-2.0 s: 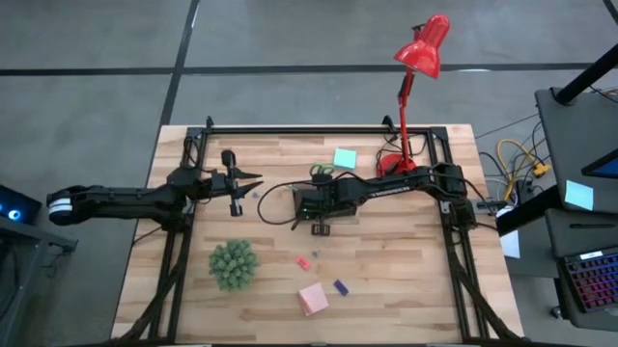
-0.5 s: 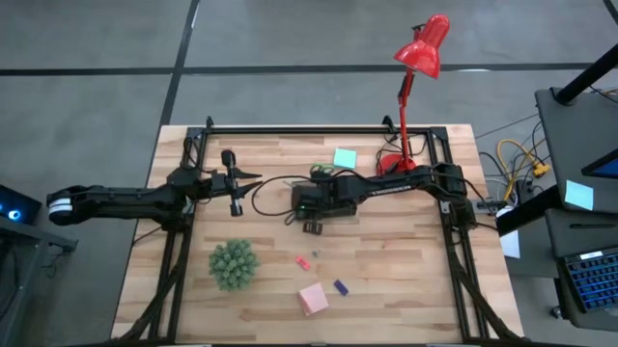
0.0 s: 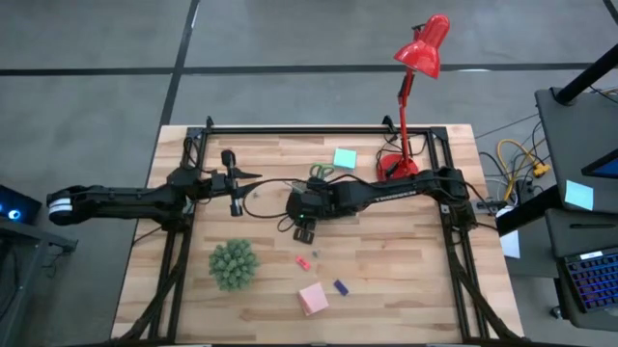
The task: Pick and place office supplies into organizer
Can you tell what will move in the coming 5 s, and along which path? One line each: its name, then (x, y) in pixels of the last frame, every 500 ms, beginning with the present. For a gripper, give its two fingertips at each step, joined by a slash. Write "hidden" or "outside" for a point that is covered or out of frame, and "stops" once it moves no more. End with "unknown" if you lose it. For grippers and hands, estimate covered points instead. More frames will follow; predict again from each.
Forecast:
robot's right gripper: (297, 217)/(300, 207) (307, 237)/(313, 227) (317, 259)/(324, 249) (324, 277)/(332, 268) (335, 294)/(343, 285) (337, 293)/(345, 283) (335, 290)/(343, 281) (338, 294)/(345, 285) (339, 294)/(345, 285) (340, 291)/(344, 285) (341, 290)/(343, 287)

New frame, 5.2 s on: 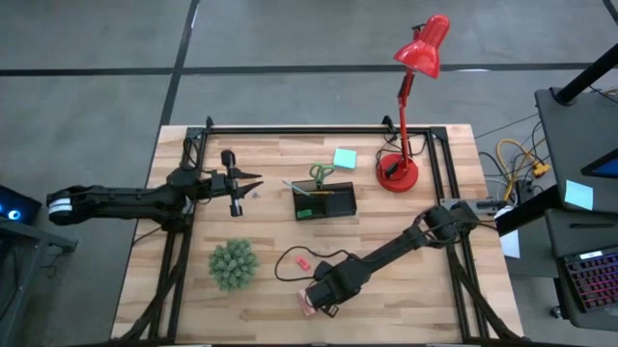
robot's right gripper: (341, 290)/(343, 287) (342, 289)/(344, 286) (341, 290)/(343, 287) (339, 287)/(341, 284) (335, 280)/(337, 277) (325, 263)/(327, 260) (317, 240)/(318, 236) (311, 226)/(312, 222) (310, 218)/(311, 214) (311, 213)/(310, 210) (313, 213)/(313, 209)

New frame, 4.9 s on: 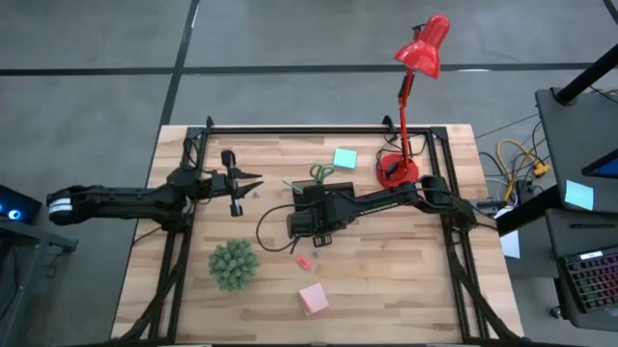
robot's right gripper: (313, 213)/(313, 210) (315, 212)/(314, 209) (316, 209)/(315, 205) (316, 210)/(315, 207) (316, 211)/(315, 206) (310, 210)/(309, 204) (299, 215)/(299, 210) (332, 226)/(333, 223) (357, 231)/(358, 229) (360, 202)/(361, 201) (380, 186)/(380, 186)

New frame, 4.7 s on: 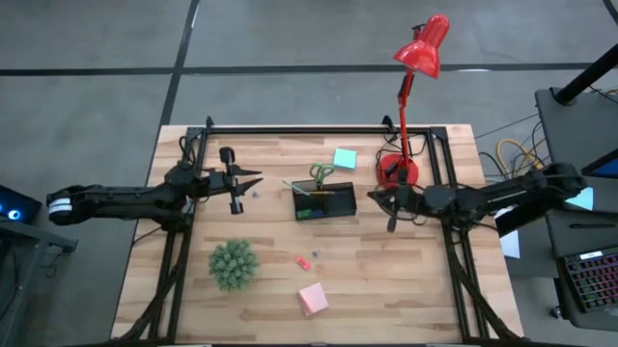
robot's left gripper: (260, 172)/(260, 176) (261, 173)/(261, 177) (262, 174)/(262, 178) (262, 175)/(263, 179) (278, 175)/(279, 183) (270, 178)/(270, 185) (264, 160)/(265, 168) (259, 179)/(257, 188) (259, 185)/(255, 195) stops
robot's right gripper: (366, 194)/(366, 194) (386, 184)/(386, 184) (392, 198)/(392, 198) stops

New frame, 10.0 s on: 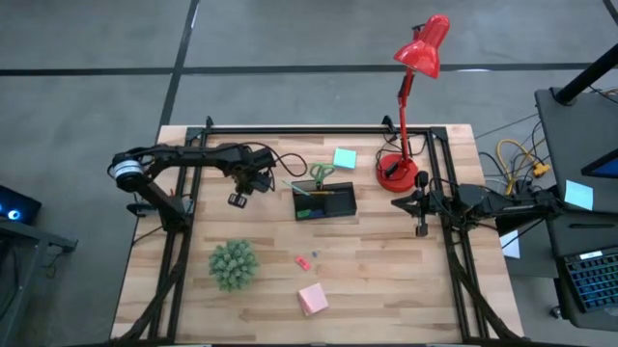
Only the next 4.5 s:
robot's left gripper: (254, 186)/(253, 188) (255, 179)/(254, 181) (263, 179)/(262, 182) (272, 189)/(272, 191) (286, 197)/(285, 199) (298, 204)/(297, 207) (305, 207)/(304, 209) stops

